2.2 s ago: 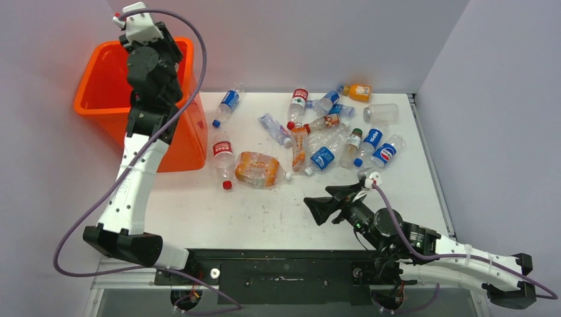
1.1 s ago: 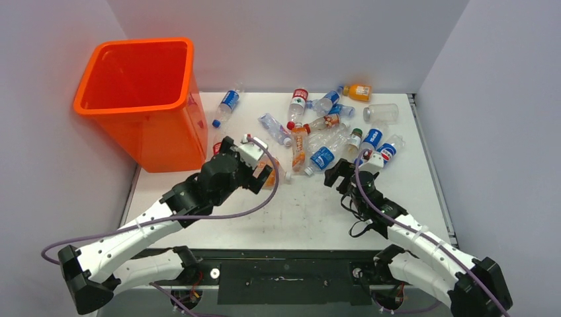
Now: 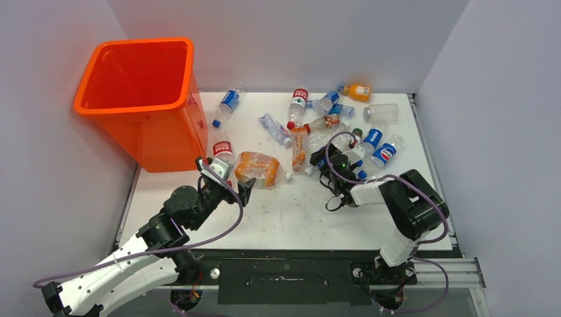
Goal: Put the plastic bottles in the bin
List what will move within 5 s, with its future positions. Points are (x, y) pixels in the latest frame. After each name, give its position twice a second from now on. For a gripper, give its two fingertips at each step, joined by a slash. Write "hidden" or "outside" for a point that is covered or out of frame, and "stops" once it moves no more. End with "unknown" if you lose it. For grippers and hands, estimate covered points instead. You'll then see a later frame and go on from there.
white-capped bottle with blue label: (326, 154) (328, 155) (333, 150) (315, 151) (299, 149) (283, 148) (284, 167) (289, 192) (295, 217) (295, 217) (300, 208)
robot's left gripper: (229, 162)/(255, 178) (230, 162)/(256, 178) (234, 163)/(258, 178) (280, 182)/(290, 200) (291, 198)/(294, 209) (283, 193)/(286, 200) (253, 171)/(257, 181) (264, 181)/(261, 186) (275, 194)/(270, 197) (270, 191)/(265, 194) (274, 184)/(262, 197)
robot's right gripper: (314, 154)/(331, 166) (317, 158)/(325, 164) (321, 157)/(327, 159) (292, 183)/(294, 178) (288, 185)/(289, 178) (289, 190)/(296, 176) (346, 168)/(362, 151) (294, 193)/(313, 173) (291, 221)/(306, 199) (293, 237)/(306, 215) (295, 230)/(302, 216)

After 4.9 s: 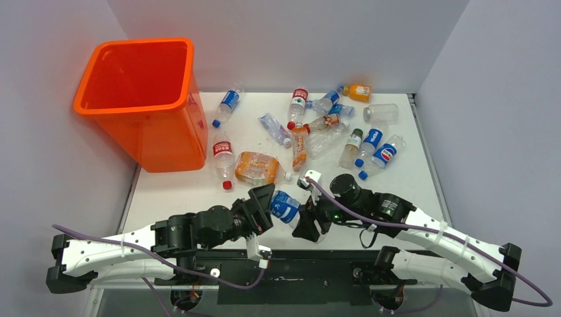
white-capped bottle with blue label: (295, 214) (332, 170) (337, 172) (328, 172) (323, 172) (307, 164) (229, 109) (148, 42) hidden hidden hidden
robot's left gripper: (274, 186)/(262, 197) (264, 168)/(272, 198) (269, 152)/(290, 164) (288, 136)/(305, 149) (309, 140)/(322, 150) (316, 143)/(321, 147) (216, 83)/(228, 87) (114, 9)/(130, 6) (134, 17)/(172, 8) (212, 38)/(258, 43) (227, 168)/(254, 182)
robot's right gripper: (294, 232)/(301, 219) (320, 191)/(331, 179) (321, 193)/(332, 182) (313, 195)/(323, 184) (307, 195)/(318, 185) (303, 199)/(319, 183) (311, 195)/(327, 178) (309, 198)/(327, 185) (305, 202)/(324, 189) (307, 192)/(331, 188) (310, 175)/(334, 177)

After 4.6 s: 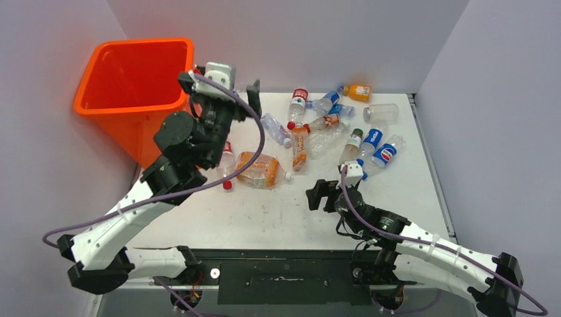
slim bottle with orange label: (300, 147) (300, 147) (300, 147) (295, 151) (290, 154) (288, 165) (287, 181) (287, 192) (286, 201) (282, 203) (282, 203)
robot's left gripper: (218, 72)/(258, 81) (222, 171)/(249, 184) (214, 170)/(242, 180) (214, 170)/(242, 180) (212, 171)/(239, 179) (246, 166)/(266, 179) (274, 169)/(286, 181) (279, 177)/(280, 178) (288, 195)/(288, 197) (264, 166)/(273, 190) (261, 154)/(280, 173)
robot's right gripper: (308, 191)/(332, 188) (303, 170)/(328, 172) (295, 152)/(312, 154) (298, 159)/(305, 160) (301, 162)/(306, 162) (299, 197)/(301, 192) (298, 207)/(298, 202) (291, 215)/(293, 199) (285, 218)/(285, 208) (279, 222)/(280, 218) (279, 220)/(281, 217)

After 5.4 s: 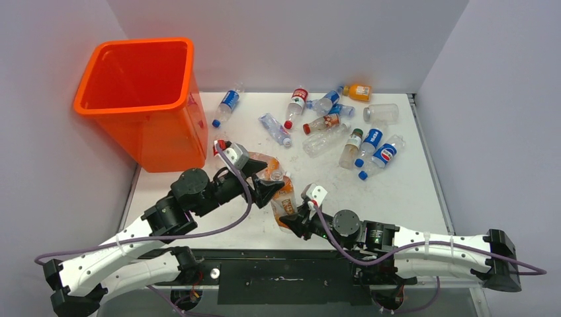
slim bottle with orange label: (283, 201) (283, 201) (244, 144) (159, 72) hidden hidden hidden hidden hidden hidden hidden
robot's left gripper: (268, 164)/(283, 182) (278, 173)/(281, 177) (227, 123)/(235, 128) (95, 40)/(109, 37) (139, 37)/(149, 36) (168, 34)/(214, 35) (247, 160)/(269, 181) (228, 173)/(252, 191) (222, 172)/(248, 188) stops
robot's right gripper: (280, 217)/(283, 213) (272, 230)/(287, 208) (276, 224)/(291, 198) (288, 218)/(307, 199) (289, 218)/(309, 202) (295, 213)/(317, 200) (301, 179)/(320, 183) (287, 172)/(298, 180) (282, 165)/(290, 173) (291, 169)/(310, 175) (375, 153)/(393, 171)

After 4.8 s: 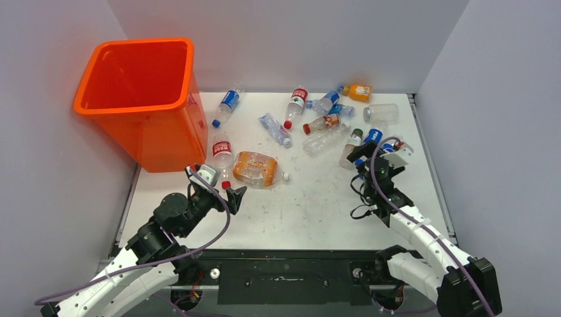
Pepsi bottle with round logo: (384, 155) (384, 155) (385, 155) (386, 154) (387, 143) (331, 168) (294, 183) (294, 181) (294, 178) (302, 177) (305, 169)
robot's left gripper: (220, 171)/(246, 186) (219, 171)/(246, 186) (219, 171)/(245, 186) (218, 171)/(245, 186) (217, 171)/(244, 186) (232, 173)/(250, 186) (275, 190)/(281, 207) (275, 197)/(277, 217) (291, 208)/(294, 229) (293, 211)/(295, 219) (277, 197)/(281, 206)
robot's right gripper: (356, 148)/(375, 164) (380, 159)/(396, 177) (380, 154)/(395, 173) (377, 153)/(388, 166) (379, 145)/(387, 155) (326, 163)/(331, 161) (285, 199)/(287, 189) (290, 187)/(294, 179) (287, 189)/(290, 181) (287, 190)/(291, 181) (300, 197)/(307, 179)

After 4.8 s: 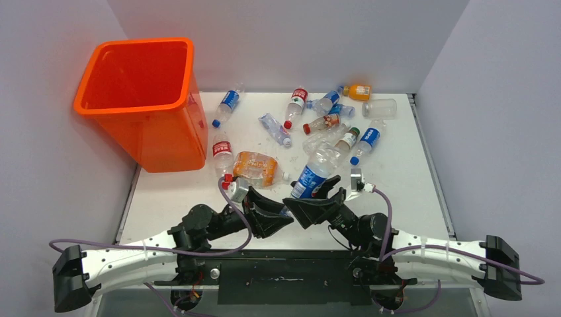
Pepsi bottle with round logo: (312, 178) (296, 159) (289, 179) (283, 202) (284, 193) (282, 204) (288, 205) (303, 193) (297, 191) (292, 191) (269, 166)
robot's left gripper: (290, 209)/(293, 217) (265, 186)/(271, 197) (245, 178)/(249, 188) (253, 191)/(250, 196) (252, 189)/(249, 194) (254, 194)/(253, 199) (260, 189)/(258, 205) (240, 162)/(266, 192) (274, 162)/(287, 175) (289, 165)/(295, 173) (262, 135)/(268, 139)
robot's right gripper: (284, 198)/(292, 182) (312, 198)/(320, 179) (343, 176)/(358, 155) (288, 206)/(307, 181) (288, 201)/(303, 177) (278, 223)/(286, 192) (284, 214)/(289, 200) (289, 201)/(297, 189) (282, 197)/(290, 186) (281, 201)/(287, 189) (278, 202)/(293, 180)

